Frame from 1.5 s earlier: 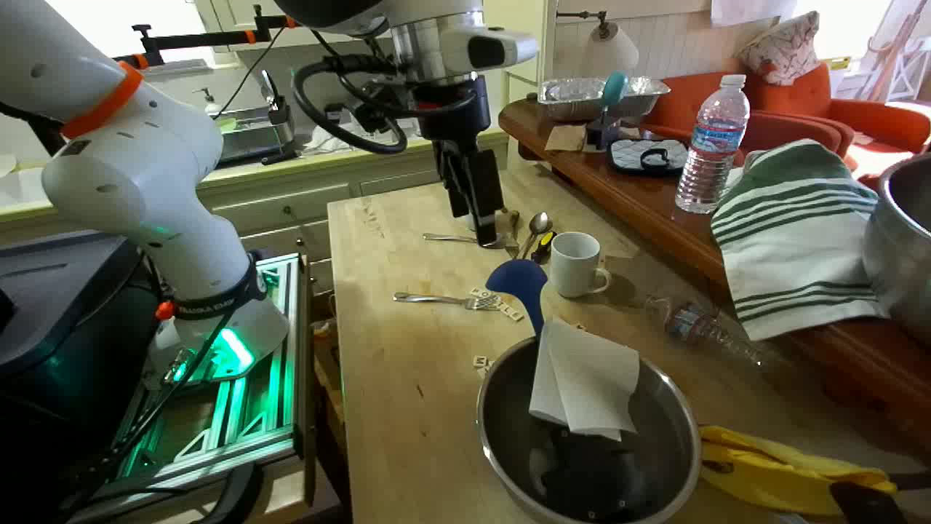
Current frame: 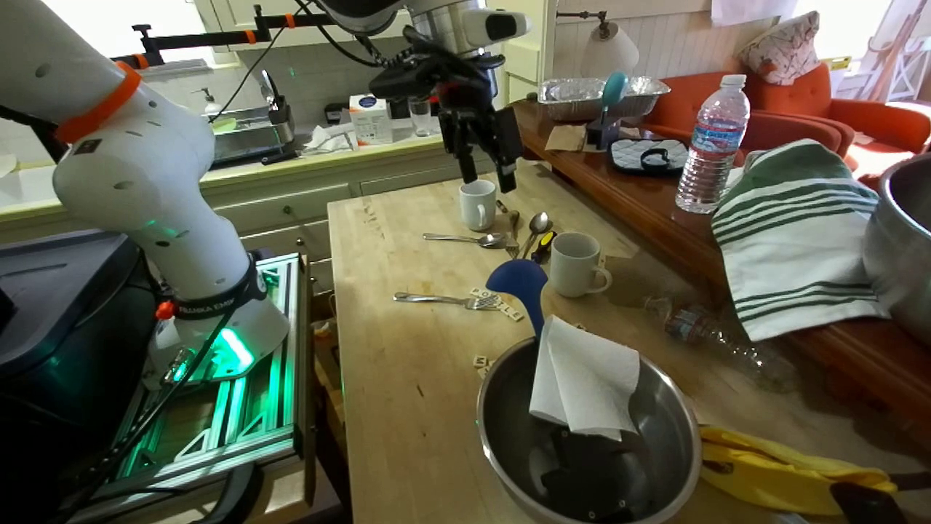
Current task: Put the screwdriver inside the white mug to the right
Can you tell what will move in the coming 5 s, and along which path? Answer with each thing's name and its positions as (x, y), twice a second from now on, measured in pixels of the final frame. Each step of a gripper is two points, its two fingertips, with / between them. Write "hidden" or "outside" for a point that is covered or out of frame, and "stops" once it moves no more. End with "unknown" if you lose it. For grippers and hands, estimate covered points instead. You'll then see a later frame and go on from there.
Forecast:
gripper: (509, 191)/(473, 183) (515, 201)/(474, 194) (509, 243)/(467, 234) (511, 247)/(468, 237) (520, 258)/(480, 249) (521, 267)/(488, 259) (522, 270)/(498, 264) (526, 277)/(512, 272) (527, 277)/(517, 274) stops

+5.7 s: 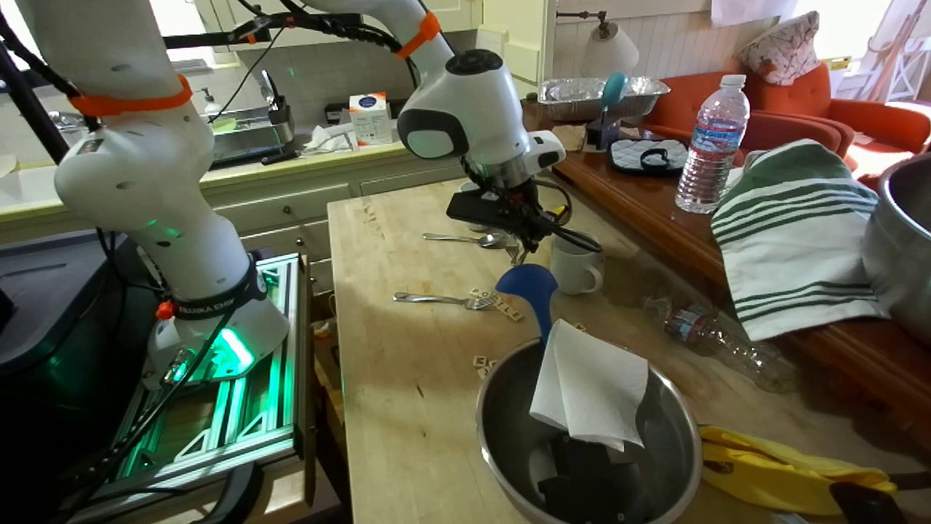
yellow and black screwdriver: (544, 223) (527, 192) (510, 161) (524, 178) (543, 201) (560, 221) (565, 229) (571, 237) stops
gripper: (533, 248)/(529, 248) (517, 223)/(514, 222) (486, 175)/(483, 174) (531, 183)/(526, 183) (557, 222)/(551, 222) (558, 220)/(553, 221) (566, 221)/(561, 222) (574, 225)/(569, 226) (582, 231)/(577, 232) stops

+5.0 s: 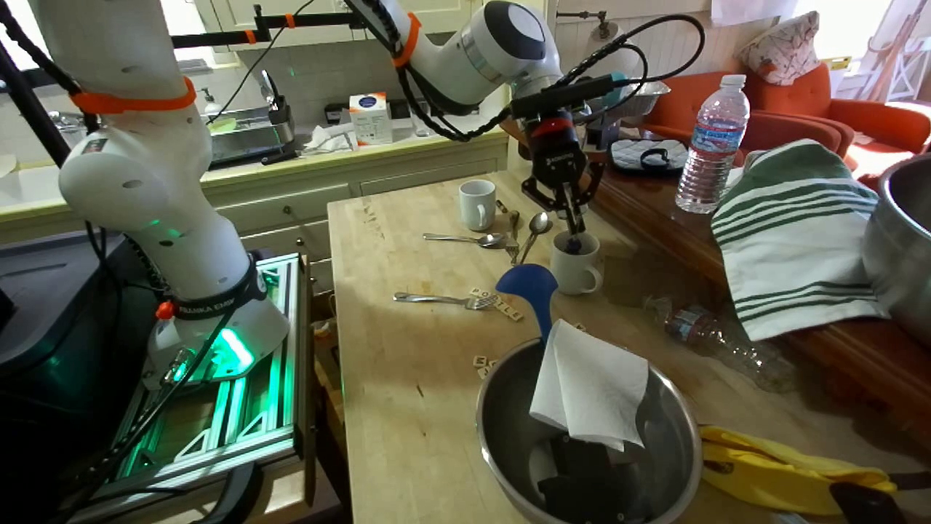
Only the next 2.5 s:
gripper: (582, 231)/(578, 232) (586, 231)/(581, 232) (585, 233)/(580, 234) (584, 235)/(580, 236) (593, 233)/(570, 240) (600, 211)/(551, 224)

